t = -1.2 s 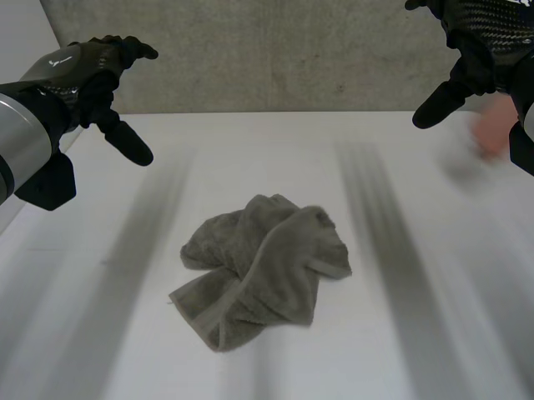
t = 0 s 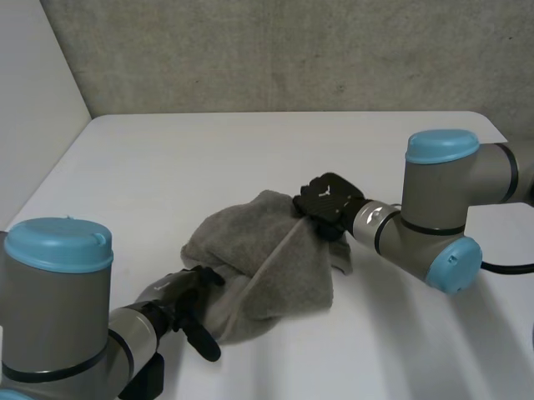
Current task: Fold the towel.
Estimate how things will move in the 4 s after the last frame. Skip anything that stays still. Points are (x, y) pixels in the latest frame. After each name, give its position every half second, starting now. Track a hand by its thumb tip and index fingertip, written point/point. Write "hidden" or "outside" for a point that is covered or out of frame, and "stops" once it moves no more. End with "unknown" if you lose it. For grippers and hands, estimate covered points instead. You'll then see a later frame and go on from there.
gray towel: (264, 263) (284, 247) (286, 178) (270, 88) (281, 209) (277, 210) (272, 189) (270, 122) (296, 211)
left robot hand: (215, 356)/(222, 283) (228, 314)/(234, 266) (212, 214)/(217, 188) (170, 103)/(174, 85) (181, 247)/(189, 226) (172, 251)/(179, 229) (140, 206)/(144, 186) (60, 43)/(56, 31) (136, 162)/(144, 149)
right robot hand: (315, 225)/(297, 207) (334, 193)/(318, 174) (347, 136)/(334, 116) (352, 98)/(341, 77) (361, 234)/(348, 218) (378, 211)/(368, 193) (417, 161)/(411, 141) (502, 54)/(504, 33) (441, 134)/(426, 116)

